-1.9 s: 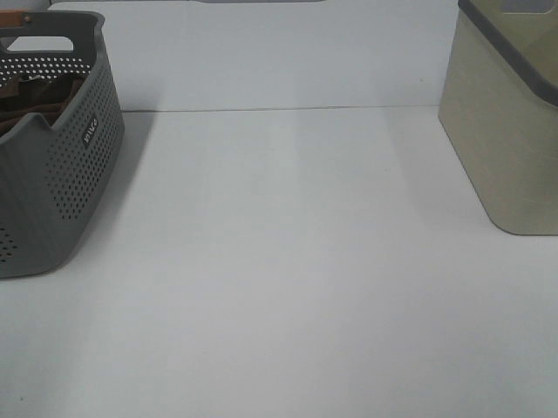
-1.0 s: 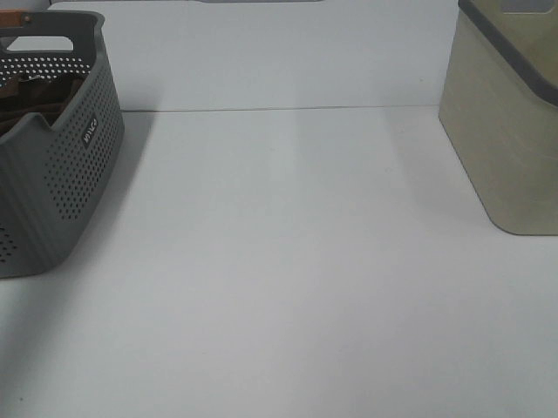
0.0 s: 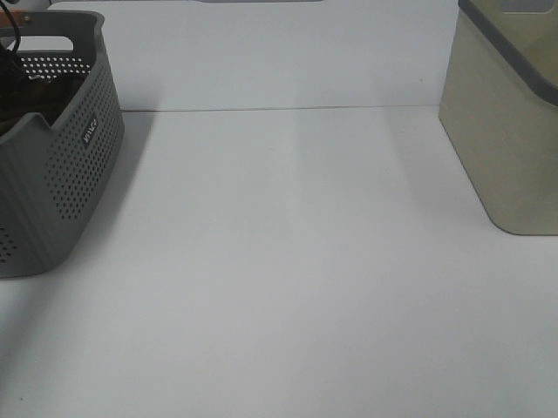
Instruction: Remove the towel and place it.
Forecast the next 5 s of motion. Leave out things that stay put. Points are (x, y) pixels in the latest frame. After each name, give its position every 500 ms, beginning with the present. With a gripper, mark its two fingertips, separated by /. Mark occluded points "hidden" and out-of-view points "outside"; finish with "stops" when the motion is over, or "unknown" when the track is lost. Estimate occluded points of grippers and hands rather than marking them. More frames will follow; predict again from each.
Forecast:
brown towel: (33, 103) (33, 103) (33, 103) (33, 103) (33, 103) (33, 103) (33, 103) (33, 103) (32, 101) (29, 88) (41, 74)
left gripper: (0, 98)/(14, 94) (0, 107)/(21, 104) (4, 124)/(23, 120) (9, 122)/(16, 120) (10, 118)/(17, 116) (8, 113)/(21, 111) (7, 116)/(26, 114) (13, 121)/(20, 120) (11, 110)/(16, 110) outside outside

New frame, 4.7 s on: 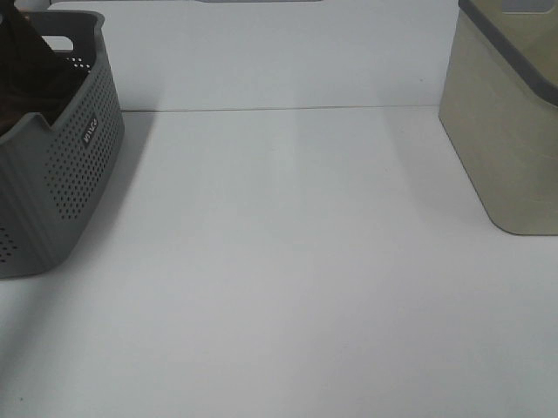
brown towel: (28, 78) (52, 69) (75, 61) (100, 53) (127, 59) (148, 59) (162, 57) (167, 56) (175, 58) (199, 76) (240, 87)
right gripper: outside outside outside outside (441, 180)/(443, 196) (375, 141)/(377, 156) (315, 113)/(316, 127) (282, 109)/(284, 122) (285, 101)/(287, 113) (301, 104)/(303, 115) (376, 121)/(381, 128)

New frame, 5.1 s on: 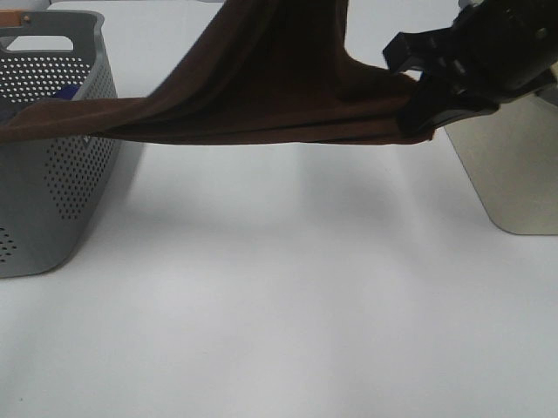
brown towel: (251, 89) (300, 79) (353, 121) (330, 147) (314, 126) (357, 62) (318, 80) (297, 94) (284, 132) (292, 237) (283, 300)
left gripper: outside outside outside outside outside outside outside outside (65, 67)/(71, 62) (41, 287)/(48, 282) (54, 415)/(61, 413)
right gripper: (399, 125)/(405, 132) outside outside outside outside outside outside outside (463, 88)/(470, 95) (509, 284)/(516, 292) (537, 397)/(548, 413)

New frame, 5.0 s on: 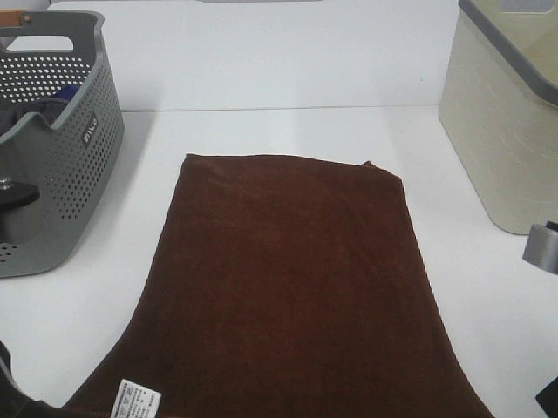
left gripper: (54, 415)/(61, 413) (25, 391)/(42, 396) (7, 355)/(34, 365) (55, 239)/(90, 242) (104, 134)/(147, 132) (150, 109)/(196, 115) (167, 134)/(207, 135) (168, 148)/(201, 149) (177, 148)/(198, 148) (187, 149)/(196, 148) (188, 154)/(193, 152)
right gripper: (537, 397)/(548, 413) (534, 390)/(553, 395) (526, 368)/(553, 365) (486, 253)/(522, 251) (443, 150)/(485, 149) (382, 129)/(417, 127) (367, 138)/(397, 137) (376, 146)/(405, 148) (377, 143)/(406, 145) (378, 141)/(408, 142) (369, 147)/(399, 149)

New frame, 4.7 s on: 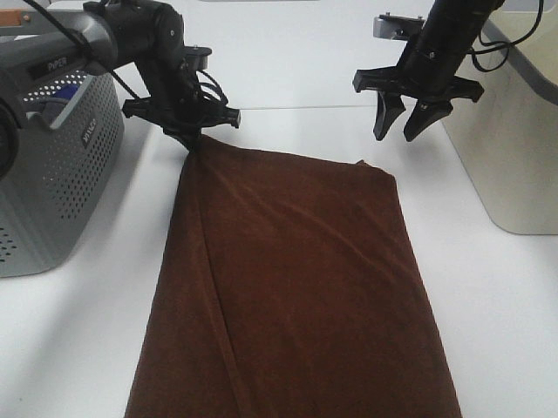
right gripper: (378, 140)/(408, 141) (364, 151)/(394, 152) (351, 156)/(380, 158) (346, 154)/(374, 156) (348, 155)/(374, 156) (351, 160)/(368, 161) (354, 163)/(361, 165) (359, 155)/(365, 156) (362, 140)/(369, 141) (351, 153)/(368, 154) (341, 165)/(366, 166)

